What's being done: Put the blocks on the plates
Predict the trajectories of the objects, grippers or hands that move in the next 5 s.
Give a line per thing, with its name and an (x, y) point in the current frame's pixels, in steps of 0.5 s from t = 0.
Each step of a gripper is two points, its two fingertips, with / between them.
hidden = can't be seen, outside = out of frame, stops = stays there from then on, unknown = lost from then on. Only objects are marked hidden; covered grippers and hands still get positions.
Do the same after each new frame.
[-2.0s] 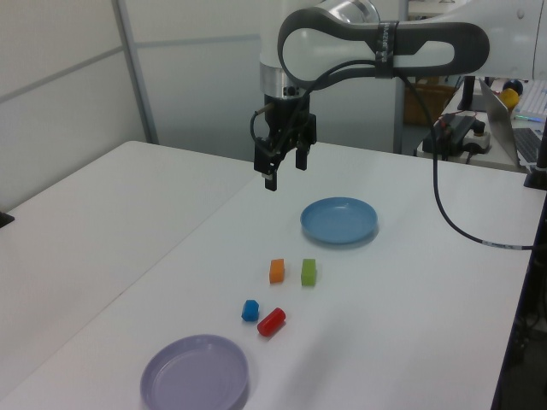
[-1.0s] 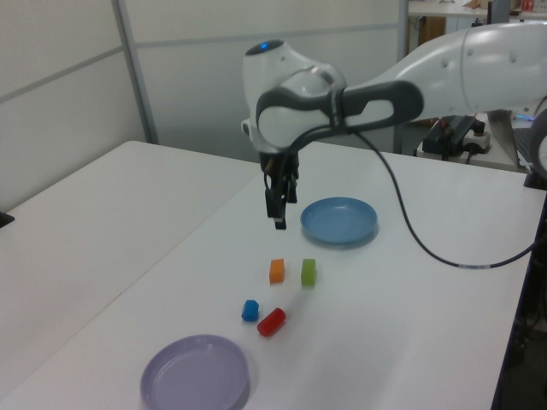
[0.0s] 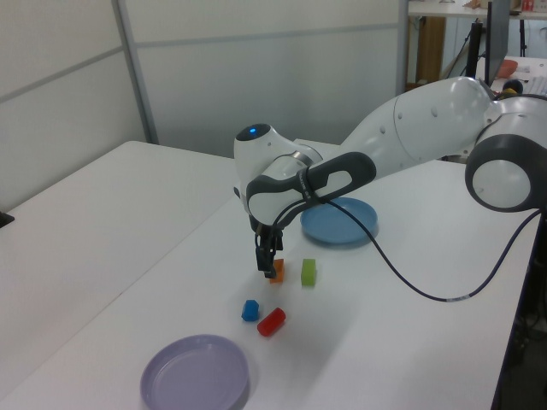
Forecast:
orange block: (277, 271) (279, 263) (295, 245) (324, 228) (333, 226) stops
green block: (309, 272) (309, 272) (309, 272) (309, 272) (309, 272) (309, 272) (309, 272) (309, 271) (308, 247) (320, 207) (321, 215)
gripper: (279, 251)/(271, 276) (280, 262)/(274, 281) (290, 227)/(284, 240) (335, 211)/(326, 222) (334, 224)/(326, 235) (335, 208)/(319, 226) (316, 245)/(308, 266) (321, 260)/(318, 279) (320, 244)/(316, 261) (331, 201)/(324, 215) (335, 206)/(329, 217)

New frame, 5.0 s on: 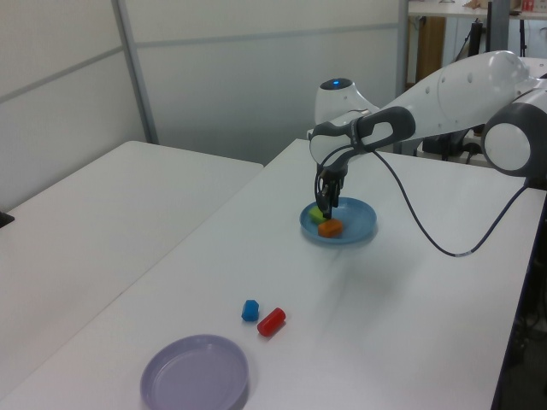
green block: (320, 215) (333, 214) (333, 214) (333, 214) (333, 214) (333, 214) (333, 214) (333, 214) hidden hidden hidden
blue hexagonal block: (250, 310) (250, 310) (250, 310) (250, 310) (250, 310) (250, 310) (242, 303) (217, 303) (209, 343) (215, 356) (215, 356)
gripper: (334, 206)/(327, 218) (335, 203)/(326, 218) (292, 217)/(278, 236) (269, 271)/(257, 294) (270, 289)/(261, 317) (261, 300)/(255, 320) (251, 298)/(247, 310) (227, 296)/(223, 309) (218, 336)/(214, 352) (220, 333)/(211, 359) (253, 289)/(232, 320)

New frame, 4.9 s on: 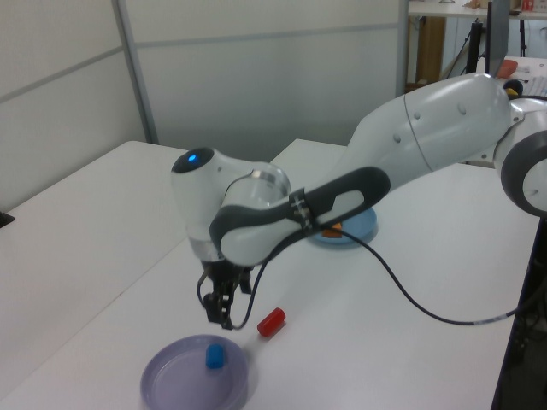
red cylinder block: (272, 322) (272, 322) (272, 322) (274, 319) (239, 301) (211, 321) (199, 358) (189, 362) stops
gripper: (246, 294)/(228, 327) (283, 297)/(257, 325) (290, 309)/(264, 337) (291, 311)/(268, 335) (268, 277)/(248, 294) (205, 327)/(185, 350) (209, 346)/(191, 371) (204, 324)/(177, 359) (251, 241)/(222, 270) (305, 183)/(277, 208) (330, 148)/(306, 168)

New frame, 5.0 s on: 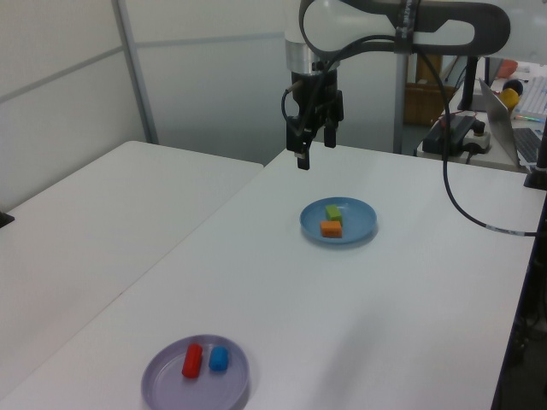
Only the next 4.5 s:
gripper: (330, 148)/(306, 168) (322, 151)/(296, 170) (321, 154)/(295, 174) (322, 156)/(296, 176) (323, 157)/(297, 178) (320, 161)/(296, 182) stops

